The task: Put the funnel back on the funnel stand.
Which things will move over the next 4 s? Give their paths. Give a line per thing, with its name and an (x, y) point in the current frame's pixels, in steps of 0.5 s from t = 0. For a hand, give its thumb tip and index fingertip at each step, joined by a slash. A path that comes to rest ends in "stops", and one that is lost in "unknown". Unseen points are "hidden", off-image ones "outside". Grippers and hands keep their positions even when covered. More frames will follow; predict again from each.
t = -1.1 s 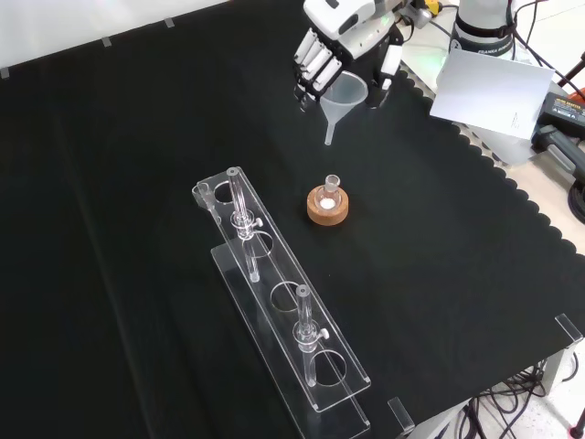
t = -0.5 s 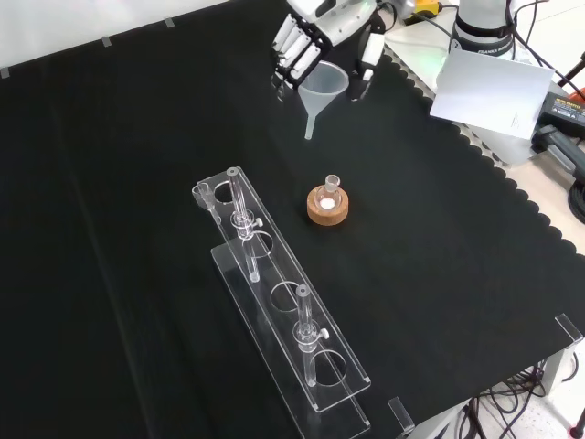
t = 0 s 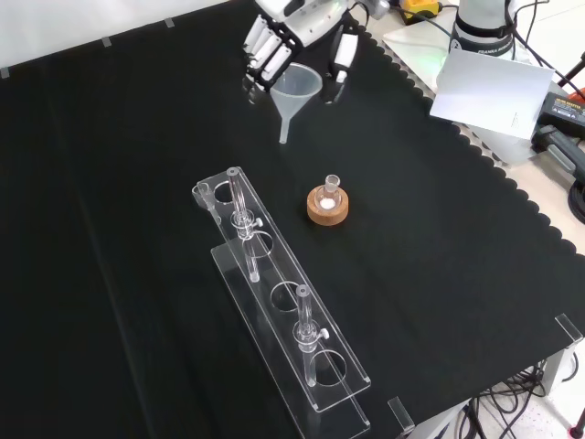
translucent plastic funnel: (293, 95) (269, 97) (240, 117) (229, 136) (229, 151) (229, 166) (230, 173) (226, 180) (223, 185)
white five-fingered robot hand: (330, 102)/(257, 101) (306, 104)/(231, 104) (278, 124)/(202, 126) (266, 143)/(190, 148) (267, 156)/(191, 163) (267, 169)/(193, 180) (270, 173)/(192, 186) (287, 164)/(200, 172) (300, 156)/(207, 161)

